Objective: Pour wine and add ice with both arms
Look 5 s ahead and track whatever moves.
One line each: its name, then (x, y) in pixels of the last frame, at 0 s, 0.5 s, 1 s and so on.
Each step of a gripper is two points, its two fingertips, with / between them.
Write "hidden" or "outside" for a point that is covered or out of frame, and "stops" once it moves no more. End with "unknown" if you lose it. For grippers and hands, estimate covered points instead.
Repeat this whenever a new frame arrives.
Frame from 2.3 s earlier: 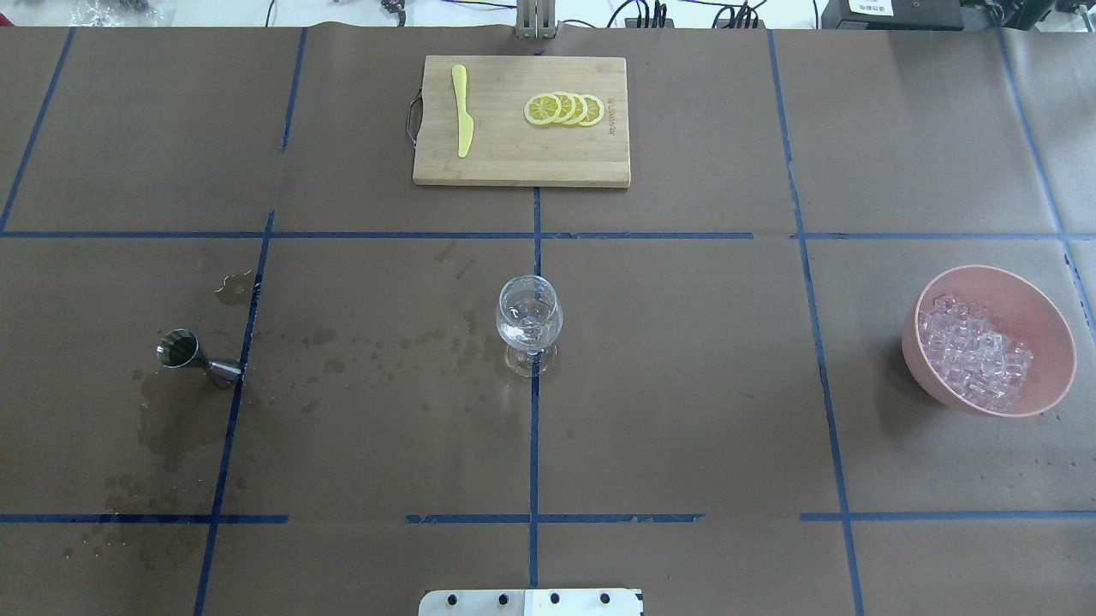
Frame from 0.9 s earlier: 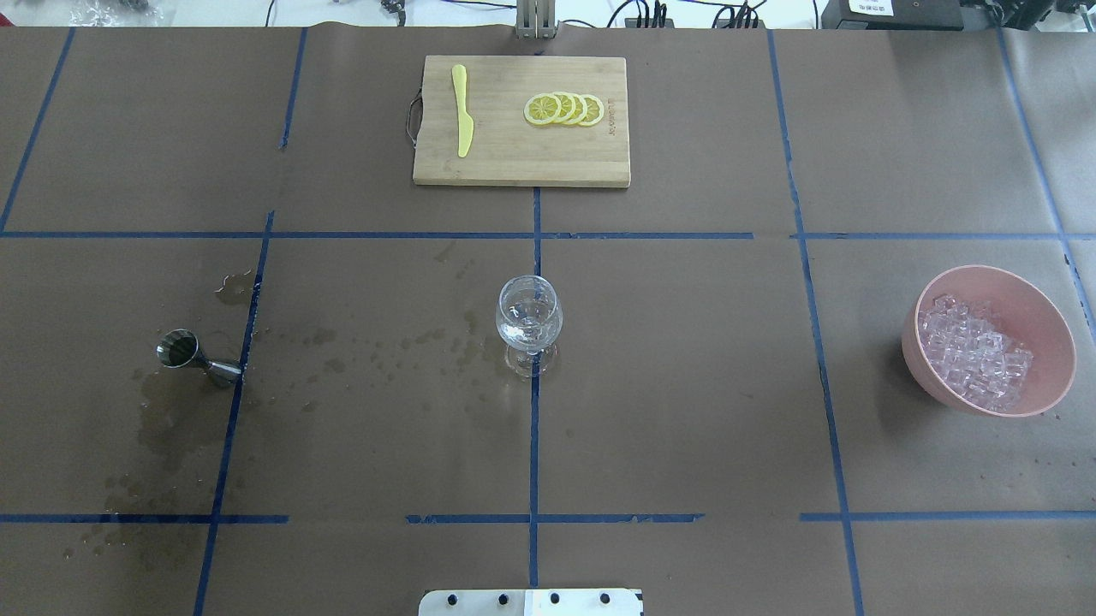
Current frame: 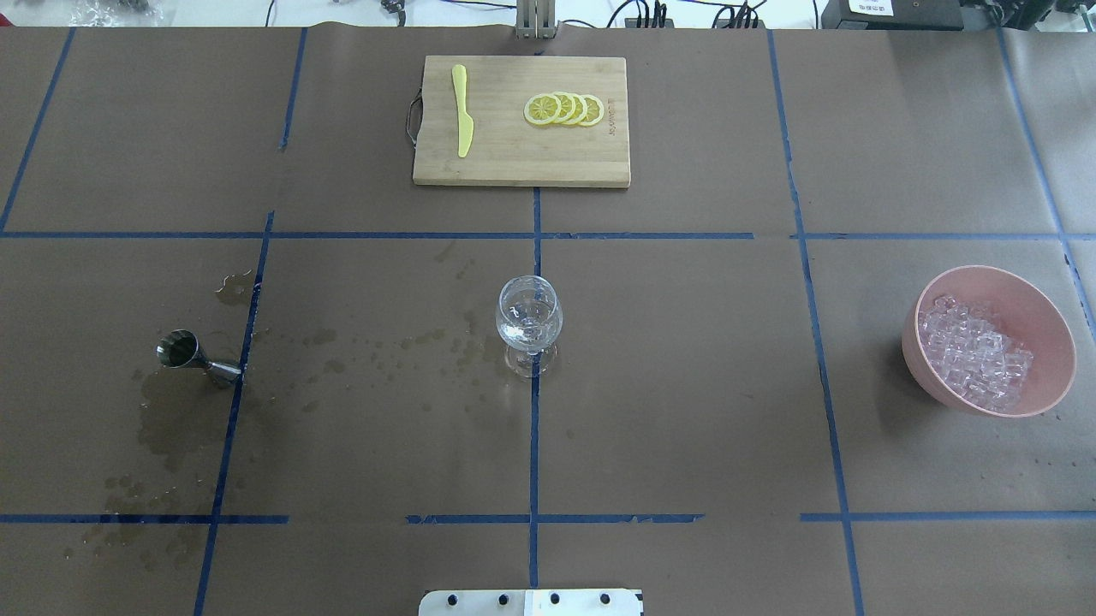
robot's left gripper: outside (24, 136)/(93, 166) (50, 203)/(124, 228) (97, 283)/(169, 299) (130, 318)/(200, 332) (149, 335)/(217, 349) (165, 347)/(229, 360) (186, 349)/(225, 356) (200, 356)/(223, 361) stops

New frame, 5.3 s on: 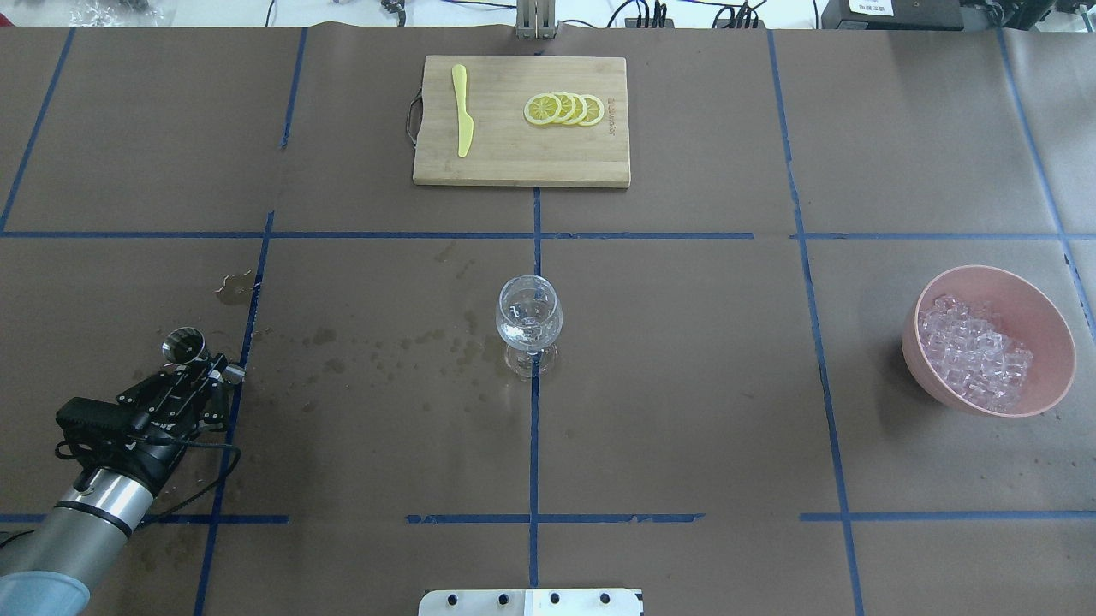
steel jigger: (202, 356) (199, 349) (198, 337) (261, 318) (329, 300) (395, 270) (428, 265) (448, 263) (461, 261) (470, 260) (474, 259)
robot's left gripper: (206, 356)/(221, 359) (208, 354)/(222, 356) (205, 333)/(220, 338) (271, 312)/(286, 319) (341, 293)/(357, 300) (394, 266)/(410, 274) (415, 260)/(430, 271) (440, 254)/(453, 265) (443, 248)/(455, 260) (457, 247)/(468, 259) (462, 244)/(471, 257)

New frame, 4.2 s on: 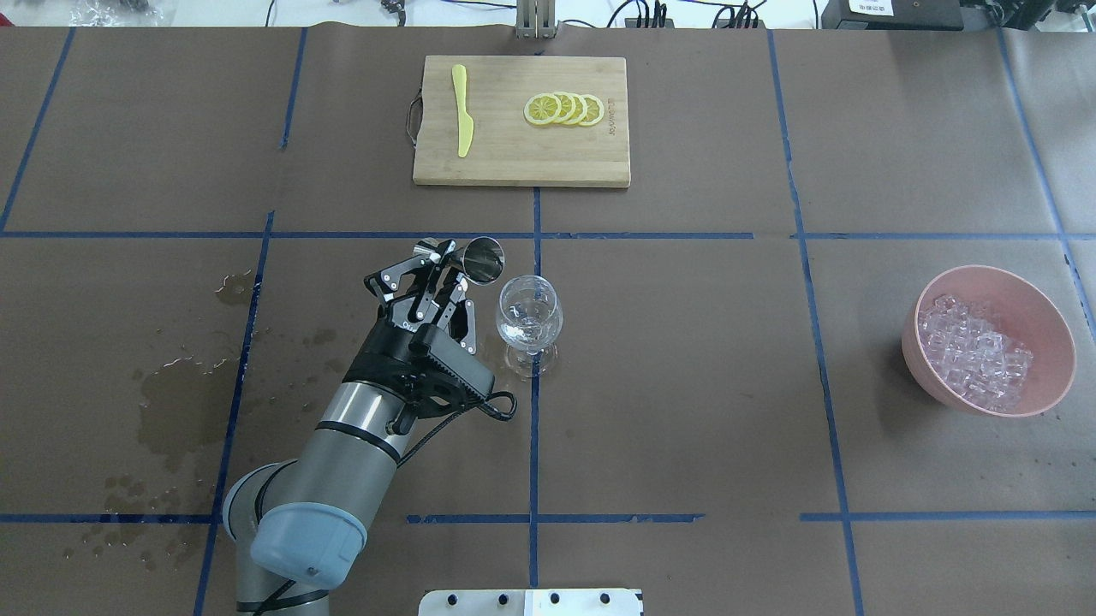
steel jigger: (466, 260) (474, 260) (473, 257) (468, 253) (472, 252) (471, 246) (469, 241) (468, 240) (470, 234) (457, 220) (413, 222)
robot's left gripper: (448, 247)/(460, 259) (461, 246)/(471, 258) (461, 243)/(469, 256) (458, 239)/(464, 252) (464, 237)/(469, 249) (465, 230)/(467, 242) (462, 226)/(463, 237) (464, 227)/(463, 238) (465, 218)/(466, 230) (451, 198)/(457, 210) (394, 206)/(402, 219)

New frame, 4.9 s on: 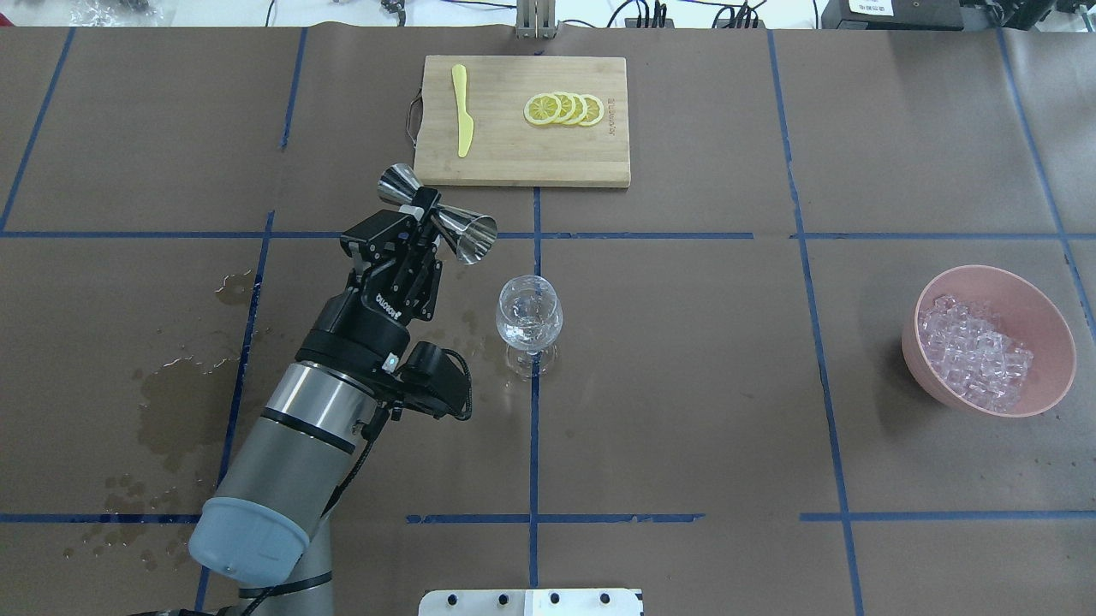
steel jigger: (440, 214) (322, 250) (203, 285) (106, 311) (88, 331) (92, 340) (104, 348) (125, 356) (138, 359) (154, 359) (169, 359)
robot's left gripper: (413, 199)/(421, 212) (303, 238)/(313, 250) (165, 265)/(178, 276) (100, 290)/(117, 302) (104, 314)/(120, 326) (107, 328)/(121, 340) (122, 339)/(135, 350) (144, 353)/(155, 363) (151, 356)/(162, 364) (167, 356)/(178, 364) (179, 356)/(191, 364)

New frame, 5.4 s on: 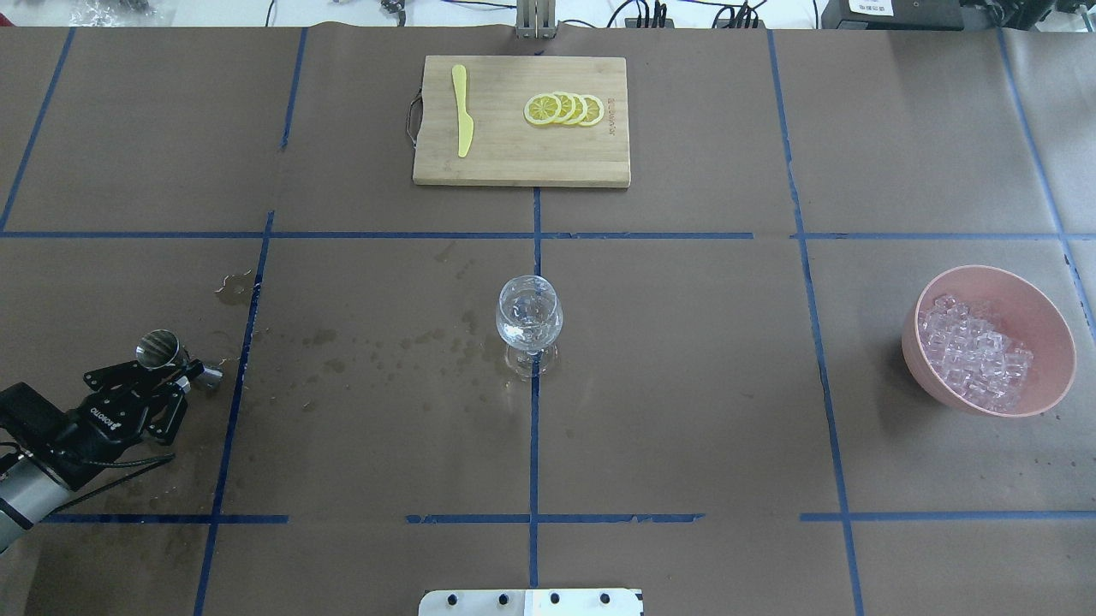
robot's left gripper: (188, 357)/(199, 365) (194, 360)/(205, 368) (200, 364)/(210, 372) (201, 366)/(212, 375) (202, 368)/(213, 377) (202, 370)/(213, 379) (202, 371)/(213, 379) (198, 367)/(217, 383) (175, 355)/(221, 392) (162, 334)/(212, 369) (145, 304)/(199, 339)

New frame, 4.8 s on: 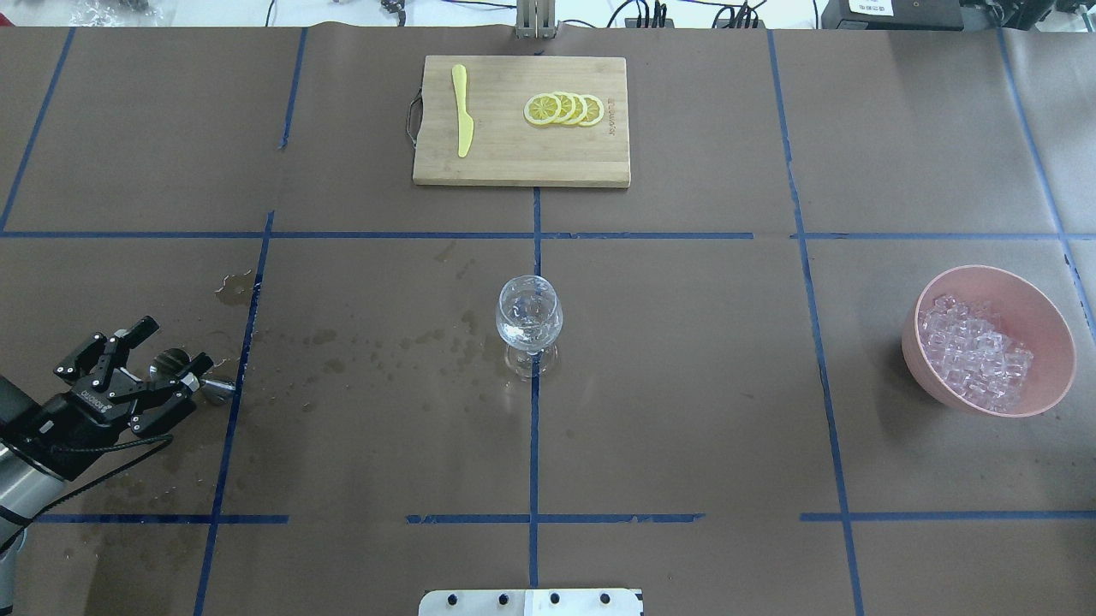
robot's left gripper: (156, 323)/(208, 357) (126, 266)/(183, 305) (92, 151)/(154, 195) (27, 29)/(98, 74) outside outside outside outside outside stops
robot's right gripper: outside outside outside outside outside outside outside (997, 294)/(1062, 293) (952, 327)/(1009, 324) (946, 346)/(995, 344) (960, 355)/(1000, 354)

